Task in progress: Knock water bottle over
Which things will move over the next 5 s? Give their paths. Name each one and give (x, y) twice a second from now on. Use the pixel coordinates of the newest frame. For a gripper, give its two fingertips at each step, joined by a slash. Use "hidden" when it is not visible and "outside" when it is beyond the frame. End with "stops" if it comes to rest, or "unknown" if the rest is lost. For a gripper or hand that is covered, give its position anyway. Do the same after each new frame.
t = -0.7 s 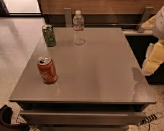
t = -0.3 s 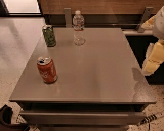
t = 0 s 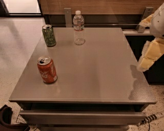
robot gripper with yellow fingers: (139, 70)/(140, 24) (120, 61)/(128, 23) (104, 54)/(119, 23) (97, 42)/(116, 16) (93, 39)/(115, 14) (88, 38)/(107, 16) (83, 37)/(101, 17) (78, 36)/(95, 19) (75, 34)/(90, 20) (75, 30)/(84, 22) (75, 29)/(81, 23)

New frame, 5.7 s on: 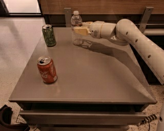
clear plastic water bottle: (77, 29) (78, 28) (80, 25) (83, 26) (84, 28) (85, 32) (85, 37) (83, 40) (83, 41) (84, 40) (84, 40)
robot gripper with yellow fingers: (74, 29)/(79, 24) (75, 27)/(80, 22) (76, 25)/(80, 20) (77, 27)/(81, 21) (79, 29)/(82, 24) (79, 33)/(83, 27) (79, 38)/(82, 32) (77, 42)/(80, 36) (77, 43)/(80, 37) (76, 44)/(80, 35) (76, 45)/(81, 34)

